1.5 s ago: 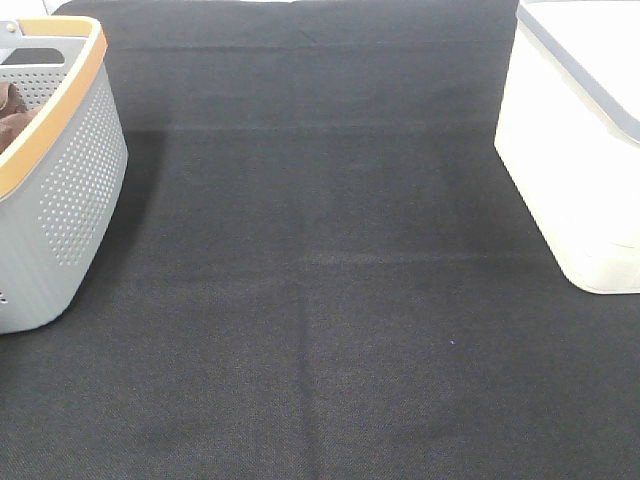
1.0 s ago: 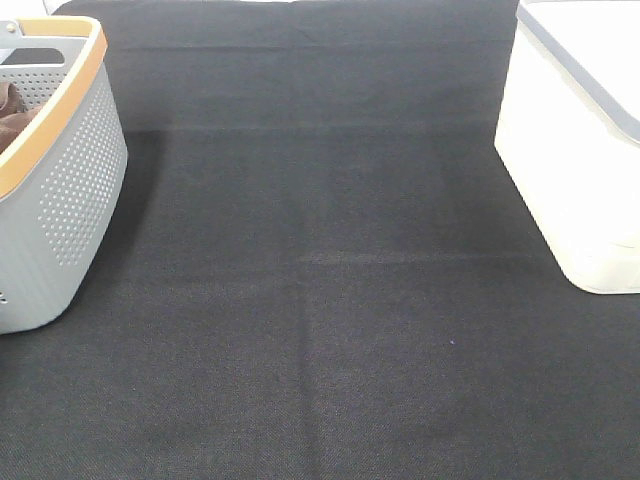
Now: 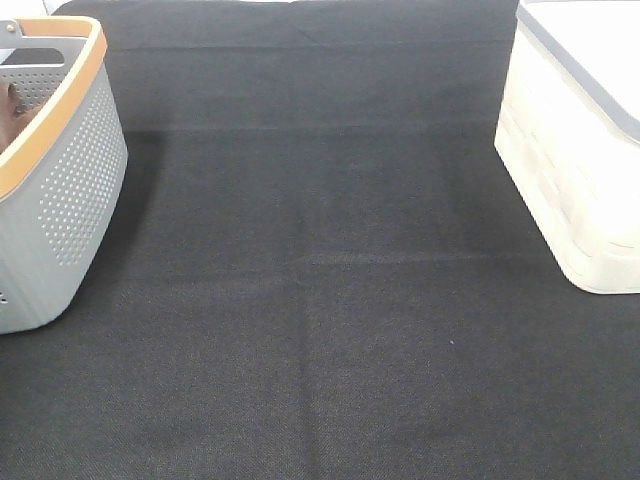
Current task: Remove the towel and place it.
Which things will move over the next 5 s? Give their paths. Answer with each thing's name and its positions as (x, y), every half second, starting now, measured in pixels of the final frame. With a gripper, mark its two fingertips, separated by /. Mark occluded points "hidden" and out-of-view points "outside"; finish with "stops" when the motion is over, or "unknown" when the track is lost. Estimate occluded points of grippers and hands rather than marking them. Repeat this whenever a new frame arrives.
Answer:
brown towel: (10, 118) (29, 64) (127, 45) (230, 41) (250, 47) (296, 50) (308, 55) (304, 64) (317, 87) (344, 122) (335, 109)
right gripper: outside outside (561, 166)/(570, 178) (524, 76)/(542, 86) (436, 8)/(462, 17) (371, 19)/(392, 31) (349, 35)/(365, 49) (365, 60)/(374, 73) (419, 64)/(426, 75) (508, 49)/(516, 57) outside

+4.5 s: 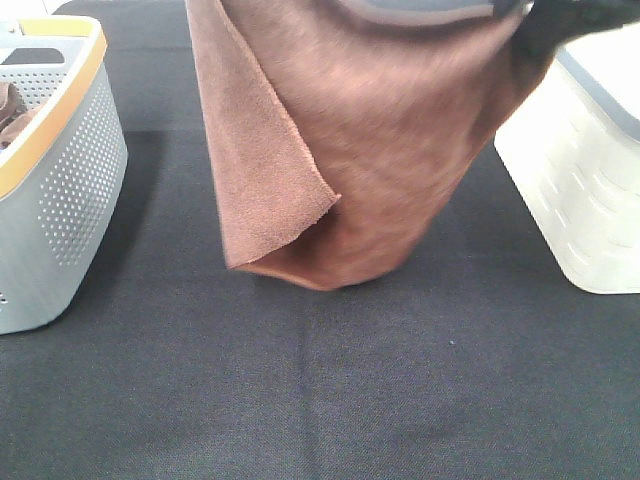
brown towel: (346, 124) (334, 108) (321, 93) (311, 82) (318, 138) (325, 194) (327, 239) (315, 257) (309, 278) (307, 298) (307, 298)
left gripper: outside outside outside outside outside (201, 223)/(211, 226) (190, 285)/(199, 289) (158, 322)/(168, 326) (137, 337)/(169, 351) (126, 326)/(193, 356) (91, 235)/(161, 269)
right gripper: (514, 48)/(522, 56) outside outside outside outside (449, 209)/(458, 209) (461, 271)/(470, 270) (464, 305)/(473, 304) (455, 330)/(491, 318) (439, 343)/(521, 313) (451, 300)/(545, 270)

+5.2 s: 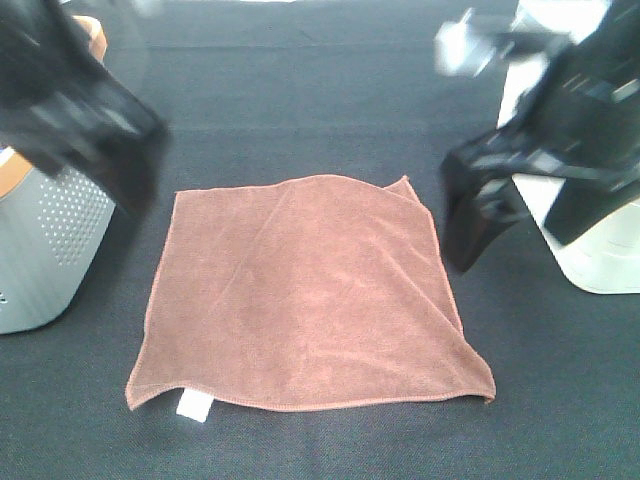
right gripper: (459, 270)/(556, 243) (594, 253)/(634, 250) outside outside outside outside outside outside outside outside outside

